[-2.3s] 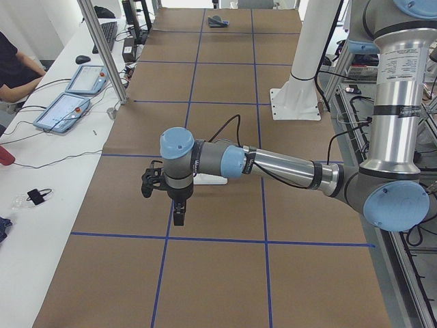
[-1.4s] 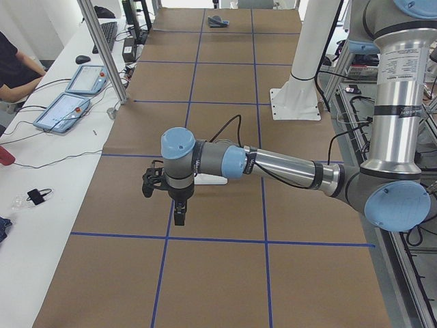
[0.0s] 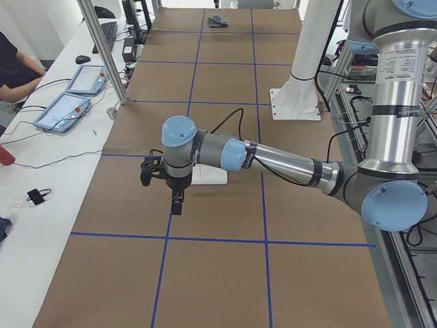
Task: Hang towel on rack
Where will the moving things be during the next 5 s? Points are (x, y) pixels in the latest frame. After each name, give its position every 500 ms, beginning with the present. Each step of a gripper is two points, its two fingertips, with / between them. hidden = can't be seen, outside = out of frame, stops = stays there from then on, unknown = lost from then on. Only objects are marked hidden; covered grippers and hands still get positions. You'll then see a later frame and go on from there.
gray towel: (218, 22) (218, 22) (218, 22) (218, 22) (218, 22) (218, 22) (207, 18) (193, 14) (192, 18) (200, 30) (207, 37)
robot's left gripper: (178, 213)/(181, 191) (174, 206)/(176, 183) (173, 202)/(176, 180) (171, 200)/(175, 178) (170, 199)/(174, 177) (169, 197)/(173, 175) (167, 193)/(171, 171) (159, 169)/(160, 147) (164, 128)/(162, 109) (178, 94)/(173, 77) (187, 79)/(182, 63)
robot's right gripper: (217, 9)/(218, 3) (211, 10)/(211, 2) (208, 16)/(209, 9) (211, 19)/(212, 13) (213, 20)/(214, 15) (213, 21)/(213, 19) (208, 19)/(208, 19) (194, 3)/(194, 3) (185, 1)/(185, 1) (198, 18)/(198, 18) (211, 35)/(211, 35)

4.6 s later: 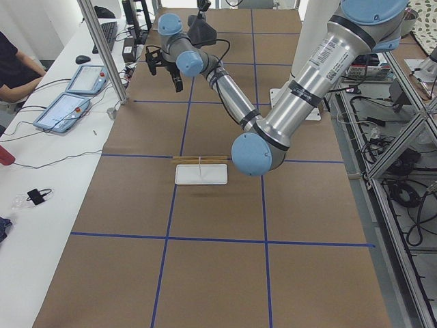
gray towel: (201, 31) (208, 38) (215, 44) (217, 46) (219, 46) (219, 45) (219, 44) (218, 44) (217, 44) (210, 53) (196, 73)
robot's left gripper: (179, 91)/(174, 74) (189, 78)/(184, 62) (195, 71)/(190, 56) (203, 71)/(198, 56) (207, 69)/(202, 54) (207, 66)/(202, 51) (206, 66)/(201, 51) (204, 63)/(201, 55) (200, 59)/(200, 58) (193, 55)/(193, 55) (184, 56)/(183, 56)
robot's right gripper: (201, 21)/(201, 21) (212, 36)/(212, 36) (214, 37)/(213, 37) (214, 37)/(214, 37) (215, 36)/(214, 36) (217, 33)/(217, 33) (218, 33)/(218, 33) (218, 32)/(218, 32) (218, 32)/(218, 32) (224, 32)/(222, 30) (226, 27)/(221, 19)

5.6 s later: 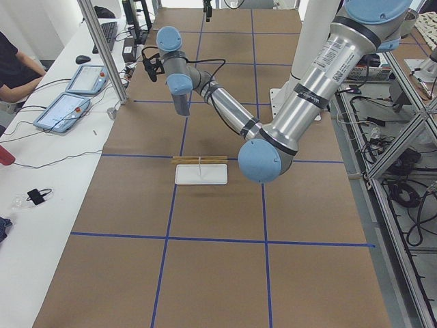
gray towel: (180, 96) (180, 116) (182, 136) (186, 152) (188, 152) stops
robot's left gripper: (174, 79)/(174, 78) (173, 103)/(173, 102) (178, 129)/(178, 129) (184, 155)/(184, 154) (189, 168)/(189, 168) (185, 174)/(184, 166) (184, 189)/(182, 168) (178, 204)/(179, 182) (168, 219)/(175, 196) (157, 230)/(172, 209) (155, 249)/(166, 225)
robot's right gripper: (209, 23)/(206, 14) (198, 16)/(197, 10) (198, 15)/(197, 9) (199, 16)/(197, 10) (201, 17)/(199, 10) (202, 17)/(200, 10) (202, 18)/(200, 10) (203, 18)/(201, 11) (207, 16)/(207, 10) (208, 11)/(208, 6) (211, 10)/(212, 5)

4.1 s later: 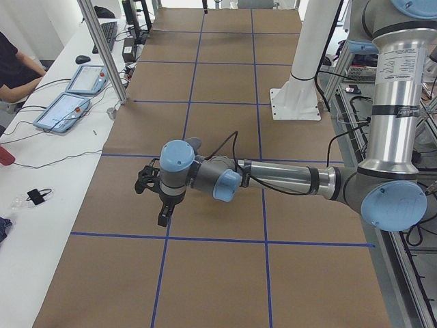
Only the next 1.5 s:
robot's left gripper: (165, 222)/(174, 200) (157, 236)/(171, 214) (155, 247)/(164, 223) (158, 239)/(165, 215)
robot's right gripper: (207, 15)/(207, 9) (209, 11)/(209, 5) (212, 10)/(213, 5) (213, 8)/(214, 3)

